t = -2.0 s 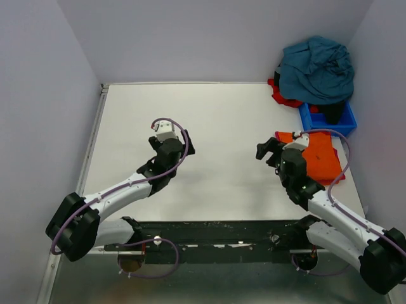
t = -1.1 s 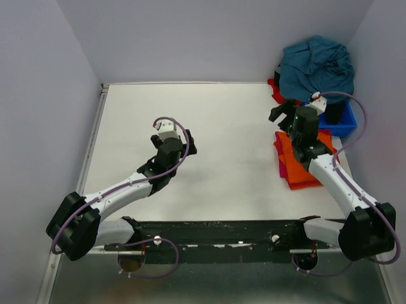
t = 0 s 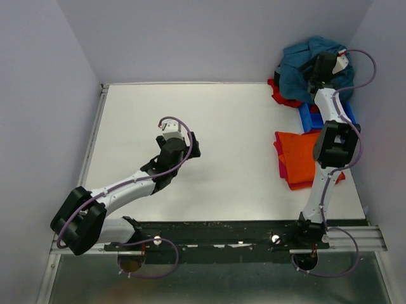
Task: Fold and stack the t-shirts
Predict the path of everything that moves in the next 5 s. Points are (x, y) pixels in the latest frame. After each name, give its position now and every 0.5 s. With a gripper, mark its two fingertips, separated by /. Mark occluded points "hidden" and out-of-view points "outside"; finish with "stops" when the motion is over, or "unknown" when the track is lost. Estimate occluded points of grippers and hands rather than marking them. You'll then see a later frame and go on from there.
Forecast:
teal t-shirt: (317, 71) (313, 71) (283, 77) (218, 113) (202, 138) (193, 151) (194, 151) (194, 151) (198, 151) (207, 146) (242, 128)
robot's left gripper: (178, 144)/(197, 142) (178, 143)/(198, 141) (168, 140)/(188, 136) (158, 144)/(178, 138) (165, 142)/(184, 138) (168, 141)/(187, 138) (165, 142)/(184, 137) (171, 140)/(188, 136) (182, 138)/(187, 137) (174, 122)/(174, 122) (136, 67)/(136, 67)
robot's right gripper: (303, 68)/(312, 79) (305, 67)/(305, 67) (253, 38)/(253, 38) (246, 72)/(261, 67) (236, 145)/(247, 144) (216, 157)/(227, 154) (216, 149)/(216, 149) (235, 140)/(235, 140) (242, 144)/(242, 144) (252, 131)/(252, 131) (268, 75)/(268, 75)

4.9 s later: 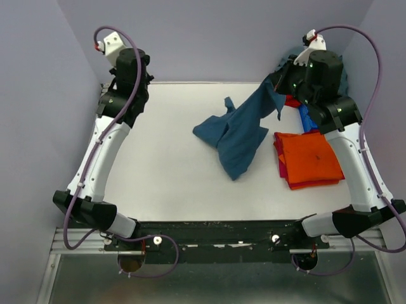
teal t-shirt: (241, 125) (245, 141) (245, 143) (245, 142) (234, 135) (203, 113) (195, 104) (197, 107) (186, 123) (191, 152) (198, 152)
robot's left gripper: (139, 72)/(139, 72) (175, 129)/(192, 125) (197, 127)/(212, 124) (213, 130)/(215, 130) (198, 115)/(198, 115) (146, 66)/(146, 66) (108, 96)/(108, 96) (105, 62)/(105, 62) (81, 87)/(81, 87) (45, 88)/(45, 88) (133, 115)/(133, 115)
robot's right gripper: (270, 76)/(270, 76) (249, 129)/(249, 129) (254, 144)/(254, 144) (256, 142)/(256, 142) (254, 131)/(254, 131) (277, 71)/(277, 71) (270, 125)/(270, 125) (275, 63)/(275, 63) (276, 79)/(276, 79) (322, 64)/(322, 64) (238, 83)/(238, 83)

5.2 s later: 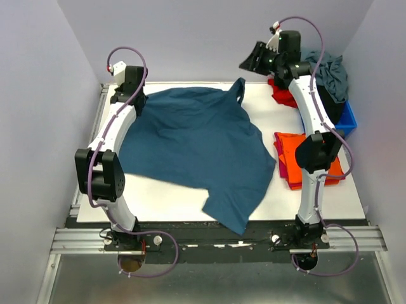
teal t-shirt: (199, 147) (199, 148) (199, 148) (199, 148) (200, 144) (202, 139) stops
robot's left gripper: (134, 100)/(134, 100) (123, 112)/(141, 100) (120, 156)/(134, 140) (122, 162)/(135, 146) (122, 164)/(133, 147) (123, 164)/(134, 147) (122, 167)/(133, 150) (122, 167)/(133, 150) (122, 167)/(133, 149) (123, 169)/(134, 153) (118, 172)/(128, 157)
robot's right gripper: (240, 66)/(248, 69) (243, 99)/(256, 103) (263, 163)/(270, 166) (262, 176)/(269, 179) (267, 157)/(267, 157) (267, 149)/(276, 154) (268, 183)/(276, 187) (267, 193)/(276, 197) (271, 198)/(278, 201) (268, 181)/(268, 181) (269, 176)/(269, 176)

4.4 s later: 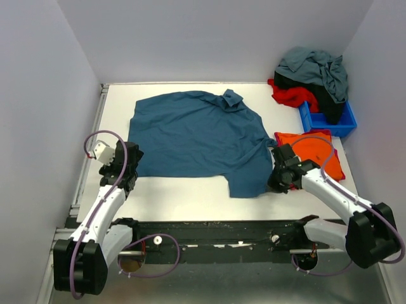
teal t-shirt: (202, 139) (202, 139) (202, 139) (202, 139) (202, 139) (202, 138) (201, 138) (198, 130) (197, 124) stops
robot's left gripper: (122, 168)/(133, 151) (119, 170)/(129, 155) (118, 184)/(125, 170) (121, 183)/(126, 173) (125, 172)/(125, 172) (122, 168)/(122, 168) (125, 170)/(125, 170) (122, 146)/(122, 146) (122, 129)/(122, 129) (127, 127)/(127, 127) (127, 127)/(133, 112)
robot's right gripper: (268, 189)/(268, 189) (269, 175)/(269, 175) (269, 175)/(269, 175) (269, 176)/(269, 176) (272, 173)/(272, 173) (275, 177)/(275, 177) (275, 164)/(275, 164) (264, 129)/(264, 129) (263, 102)/(263, 102) (263, 101)/(263, 101) (257, 89)/(270, 95)

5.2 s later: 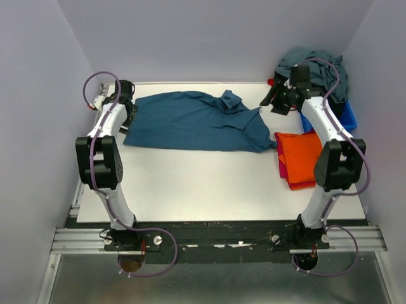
teal t-shirt: (199, 122) (199, 122) (199, 122) (198, 124) (195, 126) (190, 129) (188, 129) (188, 129) (189, 127) (194, 113) (195, 120)
robot's left gripper: (125, 131)/(131, 116) (128, 156)/(132, 146) (128, 154)/(132, 143) (129, 145)/(132, 138) (127, 149)/(127, 149) (119, 154)/(119, 154) (115, 155)/(115, 155) (116, 156)/(116, 156) (116, 156)/(116, 156) (102, 113)/(102, 113) (75, 81)/(75, 81)
robot's right gripper: (260, 105)/(271, 111) (259, 148)/(266, 154) (258, 147)/(264, 152) (257, 146)/(263, 152) (259, 150)/(265, 156) (258, 147)/(265, 154) (264, 146)/(269, 152) (262, 149)/(264, 151) (266, 143)/(266, 143) (279, 92)/(279, 92) (317, 68)/(317, 68)

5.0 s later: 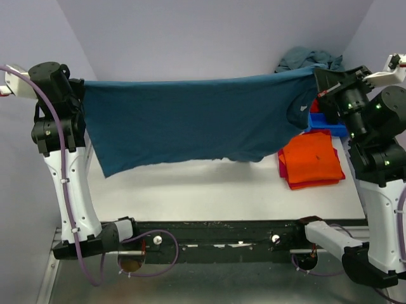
teal t-shirt: (195, 120) (197, 122) (199, 124) (200, 127) (199, 134) (198, 142) stops
robot's left gripper: (75, 80)/(75, 80) (92, 55)/(92, 55) (108, 78)/(108, 78) (122, 143)/(122, 143) (116, 170)/(116, 170) (107, 184)/(111, 164) (116, 141)/(126, 126) (116, 125)/(128, 111) (116, 119)/(127, 107) (112, 117)/(123, 104) (110, 117)/(121, 105)
robot's right gripper: (316, 68)/(316, 68) (281, 42)/(281, 42) (286, 58)/(286, 58) (273, 135)/(273, 135) (275, 164)/(275, 164) (274, 166)/(282, 175) (260, 125)/(268, 130) (254, 91)/(262, 94) (247, 97)/(254, 102) (241, 99)/(245, 104) (239, 99)/(240, 100)

